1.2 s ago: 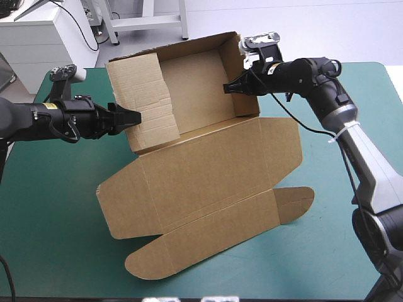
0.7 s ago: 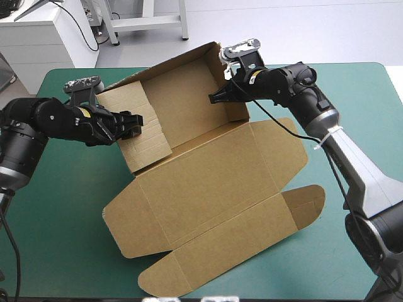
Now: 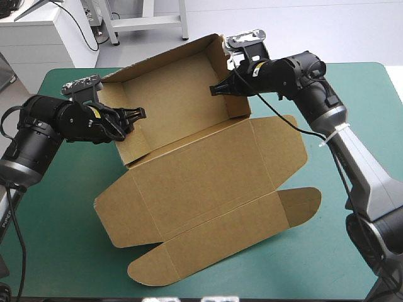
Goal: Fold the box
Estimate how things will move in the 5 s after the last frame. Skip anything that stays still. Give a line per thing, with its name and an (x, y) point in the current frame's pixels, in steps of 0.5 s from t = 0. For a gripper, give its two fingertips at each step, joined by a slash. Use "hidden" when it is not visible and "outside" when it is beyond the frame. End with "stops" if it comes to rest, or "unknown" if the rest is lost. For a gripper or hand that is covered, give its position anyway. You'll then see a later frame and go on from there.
brown cardboard box: (200, 162) (201, 162) (204, 166) (203, 180) (201, 194) (200, 206) stops
left gripper: (131, 126)/(130, 130) (127, 124)/(125, 128) (134, 121)/(132, 124) (142, 130)/(140, 132) (150, 139)/(147, 140) (157, 147)/(153, 147) (160, 145)/(146, 142) (160, 120)/(144, 118) (131, 86)/(123, 94) (96, 153)/(105, 174) (94, 225)/(106, 253)
right gripper: (229, 90)/(232, 89) (236, 93)/(238, 92) (246, 102)/(249, 102) (248, 119)/(251, 119) (250, 136)/(253, 135) (251, 150)/(256, 150) (245, 149)/(263, 146) (242, 125)/(261, 123) (250, 116)/(269, 113) (256, 138)/(274, 136) (246, 148)/(264, 147)

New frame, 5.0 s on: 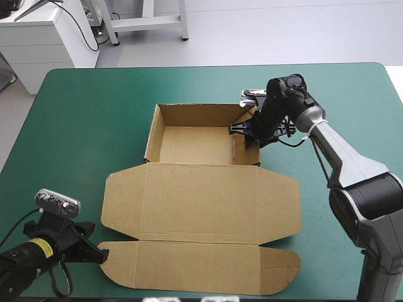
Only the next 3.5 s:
brown cardboard box: (201, 204) (205, 205) (243, 194) (288, 188) (334, 182) (345, 181) stops
left gripper: (94, 225)/(106, 253) (91, 241)/(103, 275) stops
right gripper: (246, 148)/(264, 147) (252, 146)/(256, 145) (280, 132)/(284, 131) (335, 134)/(337, 134) (390, 136)/(391, 137) outside outside (357, 198)/(382, 190)

